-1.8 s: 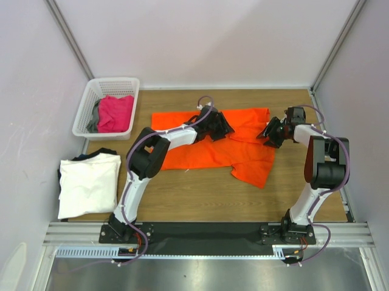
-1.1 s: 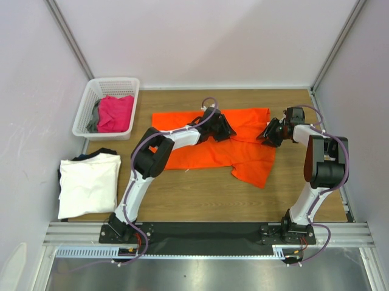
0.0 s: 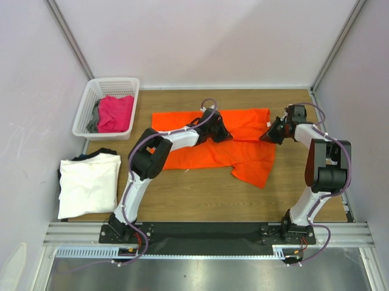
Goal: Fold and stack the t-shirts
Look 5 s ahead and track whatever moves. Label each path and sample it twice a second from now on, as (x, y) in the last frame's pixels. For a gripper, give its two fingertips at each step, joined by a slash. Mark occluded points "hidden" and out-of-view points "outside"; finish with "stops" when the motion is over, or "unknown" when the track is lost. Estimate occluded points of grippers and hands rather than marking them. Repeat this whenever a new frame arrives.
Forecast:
robot's left gripper: (232, 138)/(232, 138) (227, 141)/(237, 137) (196, 110)/(206, 104) (175, 123)/(179, 121) (176, 119)/(178, 117) (177, 112)/(185, 107) (221, 102)/(228, 97) (225, 111)/(231, 103) (224, 117)/(230, 106) stops
robot's right gripper: (261, 139)/(261, 139) (259, 138)/(265, 143) (255, 112)/(262, 118) (248, 117)/(254, 122) (247, 113)/(253, 118) (248, 108)/(255, 113) (245, 129)/(251, 133) (246, 130)/(253, 135) (248, 133)/(256, 139) (250, 135)/(257, 140) (255, 135)/(260, 139)

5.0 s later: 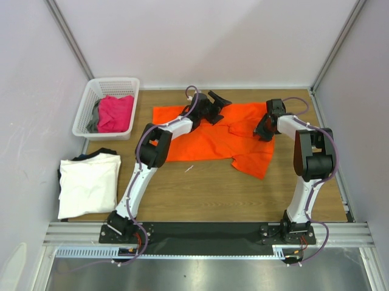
robot's left gripper: (223, 117)/(231, 104) (223, 117)/(231, 104) (223, 117)/(231, 104) (223, 117)/(231, 104) (223, 116)/(231, 104) (212, 102)/(226, 94) (169, 112)/(183, 103) (162, 122)/(177, 114) (163, 114)/(176, 106) (157, 107)/(172, 99) (146, 148)/(160, 137)
robot's right gripper: (255, 135)/(260, 139) (258, 133)/(262, 136) (259, 137)/(259, 137) (259, 137)/(259, 137) (256, 131)/(263, 135) (250, 106)/(256, 110) (251, 112)/(257, 115) (252, 112)/(257, 116) (253, 112)/(258, 116) (257, 95)/(267, 102) (267, 134)/(277, 143)

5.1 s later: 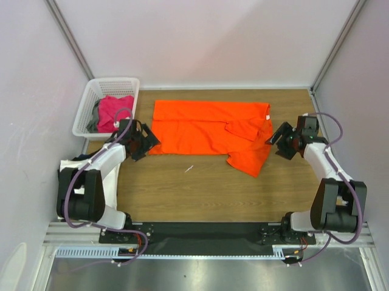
orange t-shirt: (215, 132) (215, 132) (215, 132) (215, 132) (215, 132) (215, 132) (214, 130) (212, 126) (211, 119) (209, 117) (209, 116)
robot's left gripper: (145, 154)/(159, 143) (147, 153)/(158, 142) (145, 156)/(156, 146) (148, 152)/(154, 146) (151, 150)/(151, 150) (151, 145)/(151, 145) (150, 148)/(150, 148) (148, 140)/(148, 140) (148, 120)/(148, 120) (150, 113)/(150, 113) (152, 114)/(152, 114)
robot's right gripper: (266, 142)/(277, 152) (268, 151)/(277, 161) (267, 153)/(277, 163) (265, 161)/(274, 170) (260, 161)/(269, 171) (257, 162)/(263, 168) (259, 162)/(259, 162) (260, 137)/(260, 137) (260, 119)/(260, 119) (259, 109)/(259, 109) (257, 110)/(257, 110)

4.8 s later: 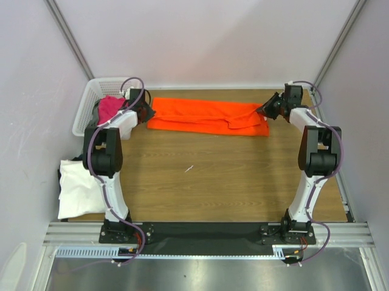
orange t-shirt: (209, 116) (209, 116) (208, 116) (208, 116) (209, 116) (209, 116) (209, 116) (209, 122) (206, 127) stops
robot's left gripper: (151, 115)/(151, 115) (152, 110)/(152, 110) (152, 111)/(152, 111) (146, 112)/(158, 104) (161, 98)/(175, 93) (167, 121)/(181, 115) (167, 123)/(180, 118) (169, 134)/(183, 130) (166, 144)/(181, 142) (163, 132)/(182, 130) (159, 126)/(177, 123)
robot's right gripper: (257, 111)/(257, 111) (258, 107)/(258, 107) (257, 108)/(257, 108) (254, 98)/(260, 105) (252, 94)/(260, 102) (246, 114)/(255, 122) (251, 119)/(260, 127) (253, 120)/(262, 127) (255, 106)/(264, 114) (247, 114)/(255, 128) (246, 110)/(253, 125)

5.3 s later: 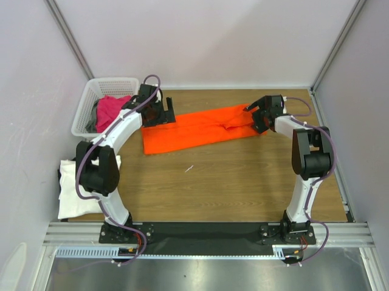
orange t-shirt: (204, 129) (204, 129) (204, 128) (204, 128) (204, 128) (204, 128) (205, 128) (209, 142) (207, 154) stops
robot's left gripper: (156, 125)/(175, 121) (152, 122)/(171, 118) (153, 123)/(171, 119) (154, 123)/(172, 119) (157, 121)/(174, 117) (159, 132)/(176, 134) (161, 141)/(178, 143) (188, 174)/(205, 178) (209, 195)/(227, 201) (205, 189)/(224, 196) (173, 153)/(192, 153)
robot's right gripper: (245, 110)/(252, 125) (243, 109)/(249, 122) (241, 100)/(243, 105) (237, 87)/(242, 100) (236, 101)/(244, 113) (238, 112)/(249, 123) (235, 110)/(247, 121) (227, 98)/(239, 106) (205, 102)/(218, 106) (202, 101)/(215, 105) (229, 80)/(245, 86)

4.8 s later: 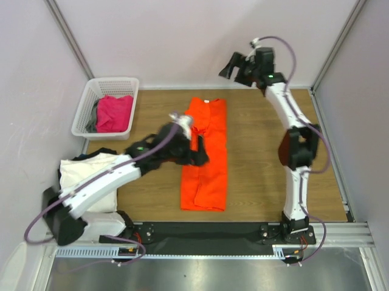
orange t-shirt: (205, 155) (205, 155) (205, 155) (205, 155) (205, 155) (205, 155) (206, 156) (206, 155) (205, 151) (205, 142) (205, 136)
robot's left gripper: (189, 158)/(208, 161) (169, 172)/(188, 172) (167, 194)/(183, 192) (172, 199)/(187, 197) (172, 206)/(187, 203) (176, 208)/(186, 204) (180, 210)/(189, 207) (183, 206)/(186, 205) (181, 205)/(181, 205) (182, 171)/(182, 171) (188, 140)/(188, 140)
robot's right gripper: (219, 76)/(234, 81) (218, 149)/(235, 155) (226, 196)/(239, 200) (223, 202)/(233, 204) (221, 206)/(226, 207) (226, 209)/(226, 209) (226, 209)/(226, 209) (226, 209)/(226, 209) (226, 209)/(226, 209) (223, 175)/(223, 175) (222, 140)/(222, 140)

